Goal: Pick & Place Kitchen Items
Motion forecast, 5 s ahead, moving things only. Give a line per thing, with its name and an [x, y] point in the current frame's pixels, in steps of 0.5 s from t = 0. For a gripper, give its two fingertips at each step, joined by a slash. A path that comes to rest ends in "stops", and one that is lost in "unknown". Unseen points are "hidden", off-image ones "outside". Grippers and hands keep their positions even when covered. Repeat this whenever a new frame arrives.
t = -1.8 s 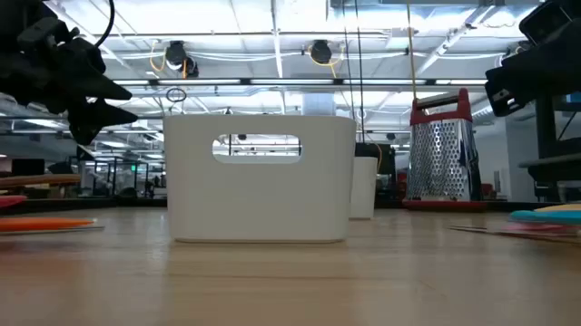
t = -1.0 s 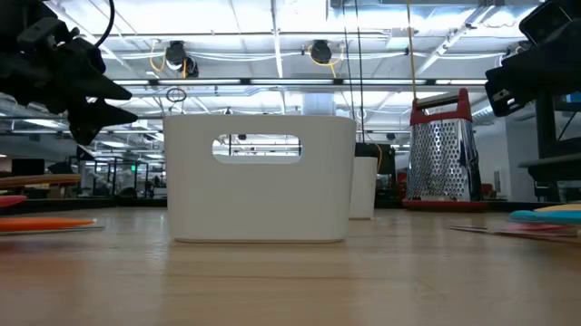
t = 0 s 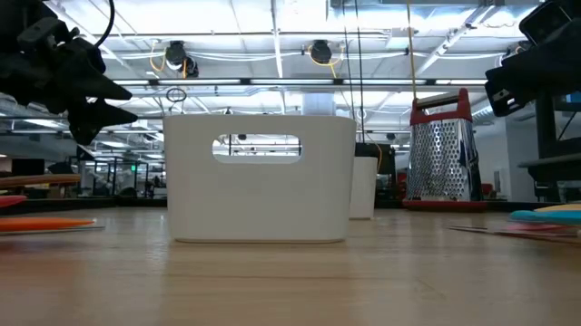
robot's left gripper: [136, 118]/[130, 97] [136, 118]/[130, 97] [136, 118]/[130, 97] [136, 118]/[130, 97] [142, 119]/[139, 104] [142, 119]/[139, 104] [142, 119]/[139, 104] [142, 119]/[139, 104] [142, 119]/[138, 105] [137, 131]/[133, 119] [138, 130]/[133, 119]
robot's right gripper: [502, 88]/[490, 96] [502, 88]/[490, 96] [502, 88]/[490, 96] [487, 94]/[477, 101] [467, 106]/[462, 107] [464, 87]/[459, 91] [462, 30]/[457, 41] [434, 30]/[431, 39] [451, 89]/[451, 90] [512, 119]/[512, 119] [525, 112]/[525, 113]

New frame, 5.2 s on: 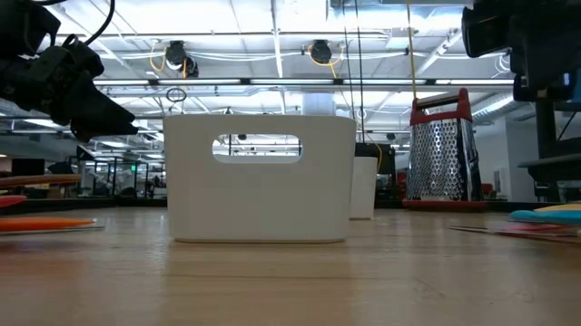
robot's right gripper: [533, 110]/[533, 110] [532, 110]/[532, 111] [532, 111]/[532, 111] [533, 114]/[533, 114] [544, 130]/[544, 130] outside outside outside outside outside outside

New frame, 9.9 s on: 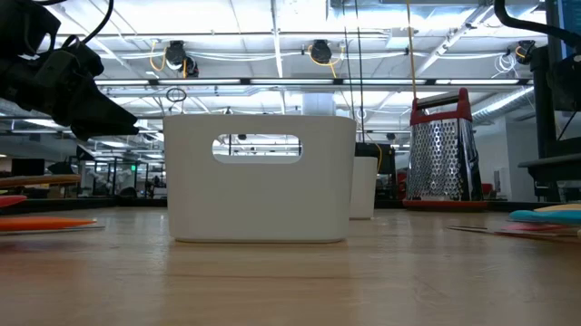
pink silicone spatula: [554, 227] [554, 227] [553, 227] [552, 227] [552, 227] [552, 227] [552, 227] [552, 227] [552, 227] [552, 226] [554, 213]

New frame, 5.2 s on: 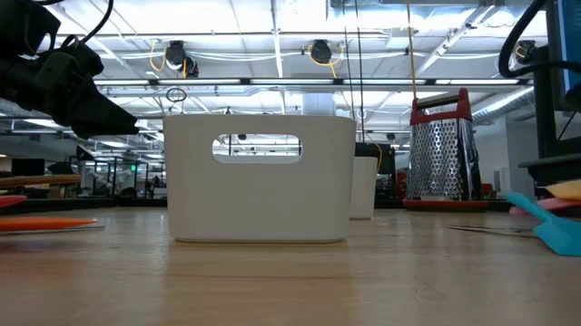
pink silicone spatula: [556, 205] [561, 179] [559, 152] [516, 89] [386, 44] [349, 63] [336, 92] [324, 117] [320, 138] [320, 139] hidden
yellow utensil: [568, 190] [571, 180] [577, 235] stops
robot's right gripper: outside outside outside outside [430, 17]/[436, 27] [362, 49]/[370, 54] [340, 83]/[345, 87] [325, 113]/[331, 117] [321, 131]/[329, 137] [321, 132]/[329, 138] [320, 137]/[329, 145]

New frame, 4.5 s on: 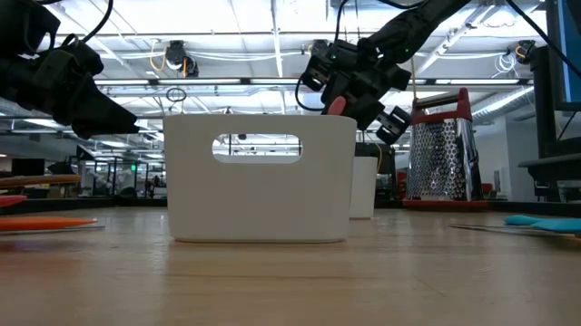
robot's right gripper: [321, 132]/[329, 138] [320, 137]/[329, 145] [314, 140]/[334, 157] [331, 103]/[346, 117] [399, 76]/[411, 85] [487, 78]/[488, 78] [565, 73]/[566, 73] [568, 64]/[574, 65] [554, 69]/outside [530, 82]/[577, 86] [541, 176]/outside

